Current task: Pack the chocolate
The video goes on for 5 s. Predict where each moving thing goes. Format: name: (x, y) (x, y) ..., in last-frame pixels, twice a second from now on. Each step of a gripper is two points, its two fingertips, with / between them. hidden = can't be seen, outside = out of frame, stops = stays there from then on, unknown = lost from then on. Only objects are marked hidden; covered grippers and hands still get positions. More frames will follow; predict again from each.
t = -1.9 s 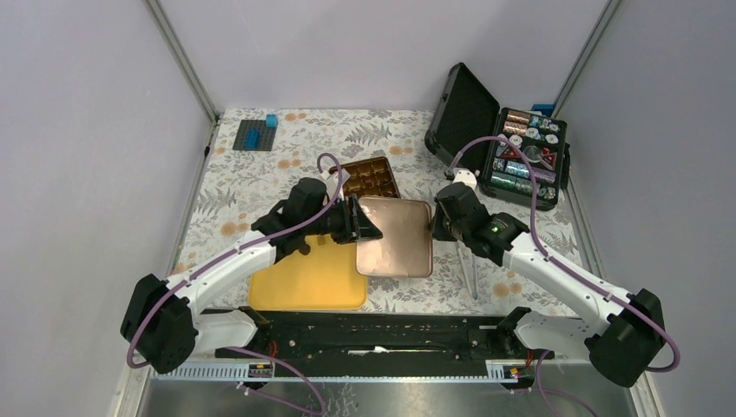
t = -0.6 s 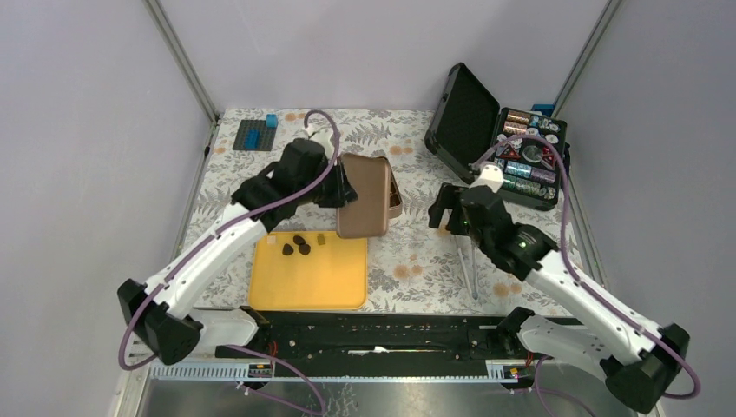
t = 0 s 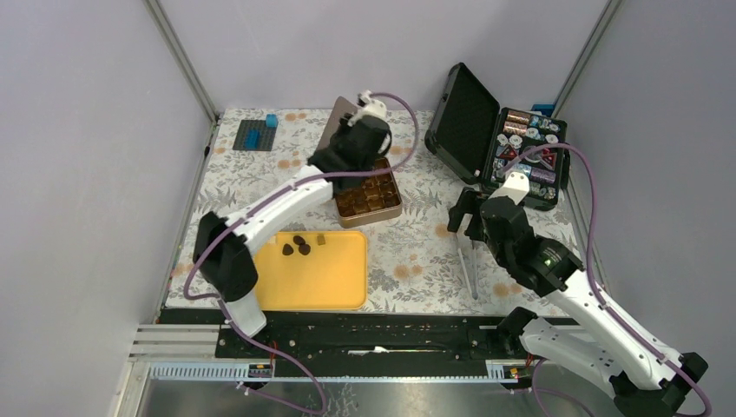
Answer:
rose-gold square tin lid: (340, 131) (349, 152) (356, 167) (360, 172) (362, 178) (365, 184) (369, 189) (369, 180) stops
robot's left gripper: (332, 137)/(335, 138) (343, 154)/(345, 155) (357, 171)/(358, 173) (361, 175)/(361, 177) (358, 168)/(364, 183) (357, 171)/(366, 195) (362, 169)/(375, 196) (364, 184)/(377, 213) (369, 187)/(387, 216) (328, 121)/(361, 124) (352, 143)/(378, 133)
robot's right gripper: (451, 209)/(484, 215) (475, 207)/(508, 216) (490, 206)/(524, 217) (493, 208)/(528, 218) (494, 208)/(529, 219) (494, 208)/(529, 219) (494, 208)/(528, 219) (494, 208)/(528, 219) (491, 208)/(525, 218) (446, 216)/(480, 219) (441, 220)/(473, 223)

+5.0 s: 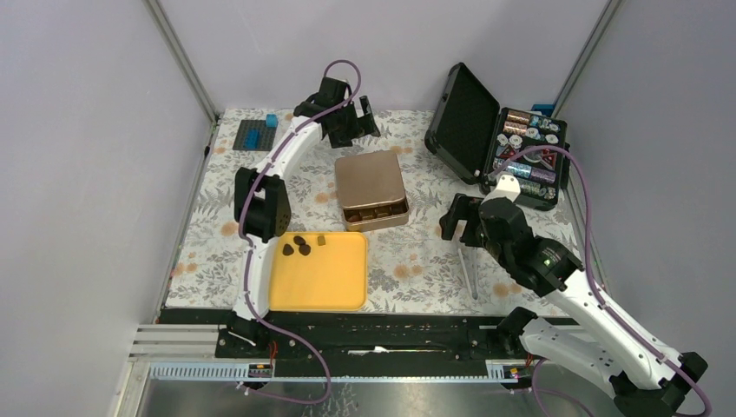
robot's left gripper: (352, 143)/(378, 133) (358, 145)/(383, 135) (362, 154)/(387, 144) (362, 164)/(387, 155) (363, 164)/(388, 156) (363, 161)/(389, 154) (337, 148)/(366, 141) (333, 177)/(360, 170) (337, 180)/(364, 174) (338, 181)/(365, 175) (346, 170)/(368, 166)
robot's right gripper: (441, 220)/(473, 223) (441, 223)/(473, 226) (440, 223)/(472, 227) (440, 223)/(472, 227) (439, 225)/(471, 228) (429, 228)/(461, 231) (409, 213)/(421, 213) (397, 199)/(397, 199) (402, 205)/(402, 205) (397, 192)/(397, 192) (405, 185)/(405, 185)

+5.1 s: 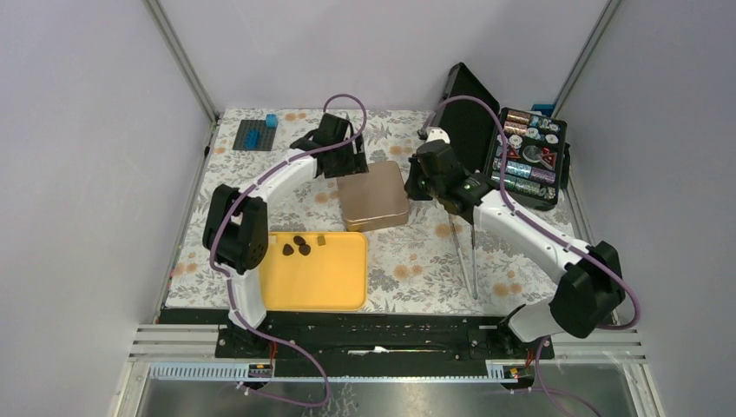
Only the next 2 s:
robot's left gripper: (344, 174)/(366, 170) (345, 177)/(368, 173) (322, 193)/(346, 184) (295, 222)/(323, 208) (280, 213)/(313, 201)
robot's right gripper: (406, 186)/(407, 186) (411, 194)/(411, 194) (381, 152)/(383, 152) (369, 162)/(386, 160) (422, 157)/(459, 156)

